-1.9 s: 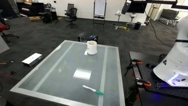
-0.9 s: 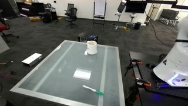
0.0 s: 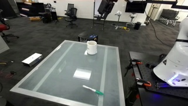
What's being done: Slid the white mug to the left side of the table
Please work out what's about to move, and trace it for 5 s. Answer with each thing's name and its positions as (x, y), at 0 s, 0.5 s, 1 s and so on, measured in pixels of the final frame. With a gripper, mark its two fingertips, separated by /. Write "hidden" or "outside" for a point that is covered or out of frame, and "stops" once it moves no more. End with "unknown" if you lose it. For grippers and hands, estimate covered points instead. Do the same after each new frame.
white mug: (92, 48) (92, 48) (92, 48) (92, 48) (92, 48) (92, 48) (92, 48) (92, 48) (92, 48) (89, 49) (86, 50)
gripper: (103, 19)/(98, 20) (100, 26)/(94, 28) (99, 31)/(93, 35) (99, 37)/(93, 41) (98, 39)/(93, 43) (96, 40)/(91, 44) (92, 42)/(87, 47) (90, 45)/(86, 49) (89, 47)/(87, 49) (88, 49)/(87, 49) (85, 50)/(85, 51)

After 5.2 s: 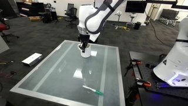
white mug: (85, 51) (82, 53) (79, 55) (76, 57) (73, 60) (71, 63) (67, 66) (62, 69) (59, 70) stops
gripper: (84, 51)/(84, 52) (80, 54)/(80, 54) (78, 57)/(77, 57) (75, 59)/(75, 59) (72, 62)/(72, 62) (70, 65)/(69, 66) (66, 69)/(65, 70) (60, 72)/(60, 73) (57, 74)/(57, 75) (57, 73)/(56, 75) (54, 67)/(51, 74)

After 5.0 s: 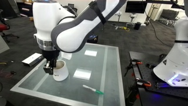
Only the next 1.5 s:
gripper: (54, 67)/(51, 74) (51, 58)/(46, 70) (58, 47)/(51, 57) (73, 38)/(65, 46)

